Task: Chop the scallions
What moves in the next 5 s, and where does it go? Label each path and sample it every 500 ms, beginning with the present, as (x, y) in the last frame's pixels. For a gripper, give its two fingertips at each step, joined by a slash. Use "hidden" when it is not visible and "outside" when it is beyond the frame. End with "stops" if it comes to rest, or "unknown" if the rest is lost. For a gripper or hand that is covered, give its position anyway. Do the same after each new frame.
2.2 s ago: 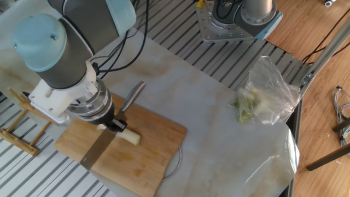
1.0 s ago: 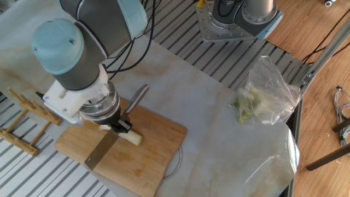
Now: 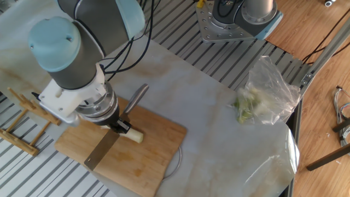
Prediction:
steel kitchen knife: (115, 130) (116, 130) (109, 136) (108, 139) (108, 139) (107, 139) (110, 135) (113, 129) (113, 129) (113, 130) (112, 132)
long pale scallion stalk: (122, 132) (122, 132) (116, 138) (115, 140) (115, 140) (115, 140) (117, 138) stops
gripper: (117, 131)/(117, 131) (115, 137)/(114, 136) (113, 135)/(113, 135) (111, 139)/(111, 139) (111, 139)/(110, 139) (110, 138)/(110, 137) (115, 133)/(114, 133) (117, 128)/(116, 128) (116, 128)/(116, 128) (117, 128)/(117, 127) (115, 131)/(115, 131)

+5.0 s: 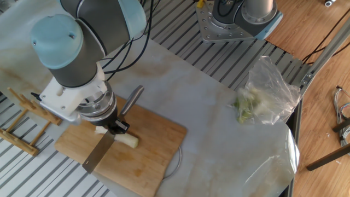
steel kitchen knife: (112, 132) (110, 133) (109, 135) (109, 136) (109, 136) (109, 136) (110, 132) (111, 129) (113, 127) (114, 124) (115, 123)
gripper: (115, 132)/(114, 132) (114, 133)/(114, 132) (113, 134)/(112, 134) (113, 134)/(113, 134) (113, 134)/(113, 134) (113, 131)/(113, 131) (113, 130)/(112, 130) (115, 129)/(114, 129) (116, 125)/(116, 125) (118, 123)/(118, 123) (119, 122)/(119, 122)

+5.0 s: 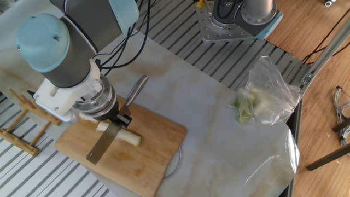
steel kitchen knife: (115, 123) (116, 127) (116, 128) (116, 129) (114, 129) (110, 131) (108, 133) (107, 138) (107, 138) (107, 138) (110, 132)
long pale scallion stalk: (119, 133) (119, 135) (119, 136) (119, 136) (117, 136) (113, 138) (112, 139) (111, 143) (111, 143) (111, 143) (112, 141)
gripper: (119, 122)/(119, 122) (119, 126)/(118, 126) (120, 127)/(120, 127) (119, 127)/(119, 126) (118, 129)/(117, 129) (114, 130)/(113, 129) (112, 134)/(112, 134) (112, 136)/(111, 136) (111, 138)/(110, 138) (111, 137)/(110, 136) (113, 132)/(113, 131)

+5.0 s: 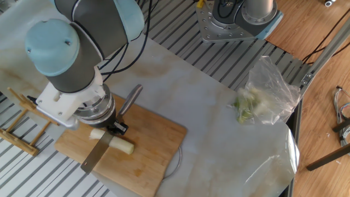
steel kitchen knife: (110, 132) (111, 131) (113, 127) (114, 127) (114, 127) (116, 119) (118, 117) (117, 119) (116, 123) (114, 125) (114, 126)
long pale scallion stalk: (112, 141) (112, 140) (114, 136) (116, 136) (116, 136) (117, 130) (119, 127) (120, 128) (118, 132) (116, 136) (116, 137)
gripper: (113, 131)/(113, 131) (114, 130)/(114, 129) (116, 127)/(116, 127) (117, 126)/(117, 126) (119, 124)/(118, 124) (120, 117)/(119, 117) (121, 116)/(121, 115) (121, 119)/(121, 119) (120, 125)/(120, 124) (117, 126)/(117, 126) (119, 129)/(118, 129)

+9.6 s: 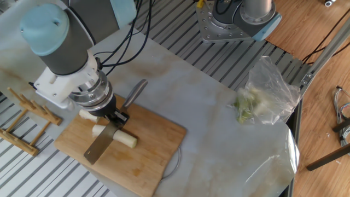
steel kitchen knife: (113, 125) (111, 128) (109, 130) (110, 131) (113, 129) (116, 129) (115, 129) (110, 127) (106, 126) (101, 123) (98, 120)
long pale scallion stalk: (115, 136) (113, 137) (111, 137) (113, 138) (113, 138) (115, 139) (116, 139) (122, 142) (127, 144) stops
short white scallion piece: hidden hidden hidden hidden hidden hidden hidden hidden (94, 130) (89, 127) (85, 124)
gripper: (117, 125)/(116, 125) (113, 128)/(112, 128) (114, 130)/(113, 130) (113, 129)/(112, 129) (116, 127)/(116, 127) (119, 128)/(119, 127) (119, 128)/(118, 127) (115, 127)/(115, 127) (111, 125)/(110, 125) (104, 122)/(104, 122) (102, 118)/(101, 118)

